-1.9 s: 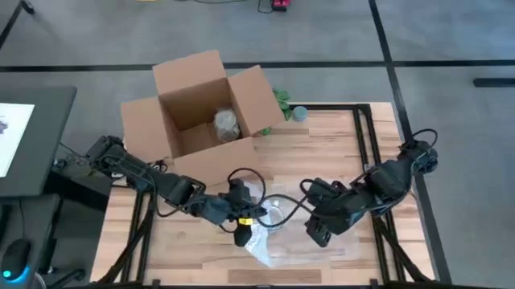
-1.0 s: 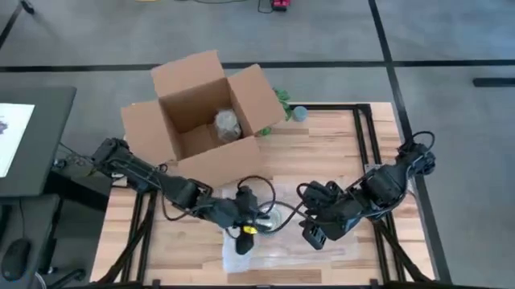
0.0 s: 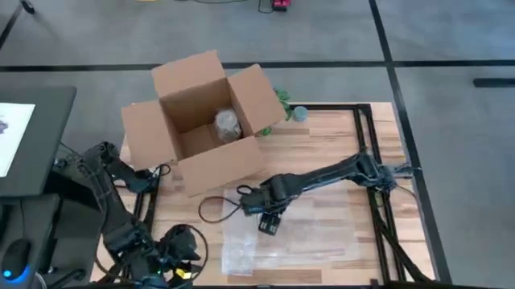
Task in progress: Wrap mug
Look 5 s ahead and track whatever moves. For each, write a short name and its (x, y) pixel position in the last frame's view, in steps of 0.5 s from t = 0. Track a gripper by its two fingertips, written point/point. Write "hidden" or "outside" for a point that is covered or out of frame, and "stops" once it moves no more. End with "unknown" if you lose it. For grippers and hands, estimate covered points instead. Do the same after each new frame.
white mug: (270, 218) (275, 218) (281, 217) (285, 217) (266, 222) (263, 223) (257, 218) (255, 221) stops
bubble wrap sheet: (290, 226) (289, 226) (287, 226) (287, 226) (267, 233) (262, 234) (259, 233) (259, 237) stops
left gripper: (200, 256)/(200, 269) (199, 256)/(199, 269) (199, 256)/(198, 269) (190, 262)/(190, 275) (179, 266)/(180, 279) (175, 267)/(177, 280) (174, 267)/(175, 279) (175, 267)/(177, 279) (175, 267)/(177, 279) (185, 268)/(187, 280) (198, 262)/(202, 273)
right gripper: (270, 211)/(271, 208) (276, 212)/(277, 209) (281, 213)/(283, 210) (285, 214)/(287, 210) (268, 218)/(271, 215) (265, 219)/(268, 215) (260, 213)/(262, 210) (259, 216)/(261, 213) (257, 214)/(259, 211) (271, 231)/(272, 227) (284, 247)/(285, 243)

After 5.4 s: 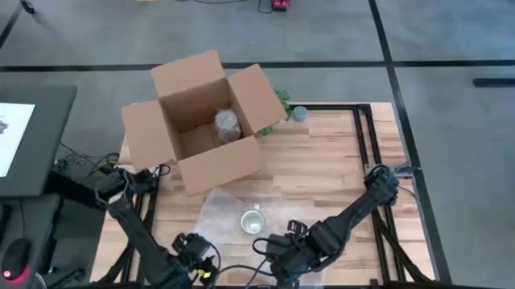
left gripper: (206, 251)/(212, 262) (212, 241)/(222, 248) (212, 236)/(223, 243) (212, 237)/(222, 244) (212, 238)/(222, 245) (214, 236)/(224, 243) (207, 247)/(217, 256) (200, 262)/(206, 271) (199, 268)/(203, 275) (205, 265)/(207, 270) (211, 262)/(212, 265)

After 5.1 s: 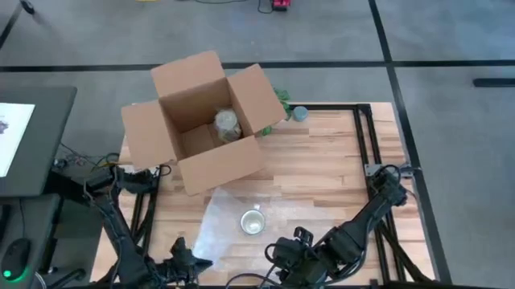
left gripper: (212, 262)/(212, 264) (235, 258)/(235, 261) (220, 257)/(222, 265) (209, 257)/(212, 266) (202, 257)/(206, 266) (198, 259)/(201, 266) (197, 261)/(199, 266) (199, 262)/(200, 266) (200, 262)/(201, 266) (201, 263)/(202, 266) (198, 270)/(200, 274)
right gripper: (295, 257)/(296, 254) (273, 266)/(273, 262) (271, 268)/(270, 265) (272, 268)/(271, 265) (272, 268)/(272, 265) (273, 267)/(272, 263) (274, 263)/(273, 260) (274, 262)/(274, 258) (273, 268)/(273, 265) (272, 273)/(272, 269) (272, 273)/(272, 270)

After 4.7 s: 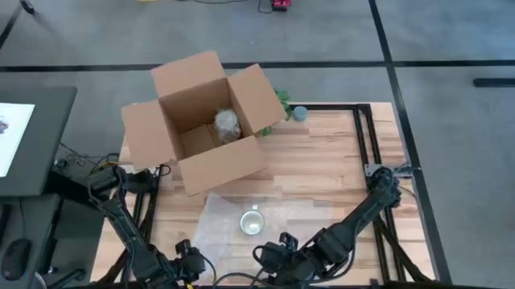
bubble wrap sheet: (261, 240) (261, 240) (261, 240) (261, 240) (262, 240) (273, 239) (281, 238) (282, 238) (282, 237) stops
left gripper: (201, 263)/(203, 267) (196, 275)/(199, 279) (196, 271)/(198, 275) (195, 272)/(196, 275) (203, 262)/(203, 264) (229, 239)/(229, 241) (242, 225)/(242, 228) (242, 224)/(242, 227) (240, 229)/(240, 231) (245, 236)/(245, 239) (252, 240)/(252, 242)
right gripper: (272, 273)/(272, 270) (272, 273)/(272, 270) (270, 272)/(270, 269) (267, 272)/(267, 268) (265, 265)/(265, 261) (268, 255)/(268, 252) (262, 245)/(262, 242) (251, 230)/(252, 227) (251, 218)/(252, 215) (258, 216)/(258, 213) (265, 224)/(265, 221)

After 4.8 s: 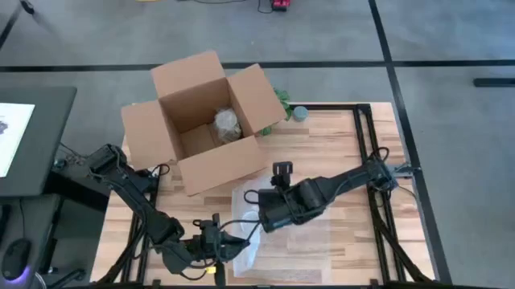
left gripper: (249, 242)/(249, 244) (255, 238)/(255, 240) (249, 255)/(248, 263) (240, 252)/(240, 258) (229, 249)/(233, 257) (211, 249)/(217, 259) (197, 249)/(203, 260) stops
right gripper: (262, 217)/(262, 214) (270, 235)/(270, 232) (299, 248)/(299, 245) (306, 248)/(306, 245) (287, 235)/(287, 232) (263, 221)/(264, 218) (258, 219)/(259, 216) (259, 218)/(260, 215) (259, 215)/(261, 212) (260, 221)/(262, 218) (259, 219)/(260, 216)

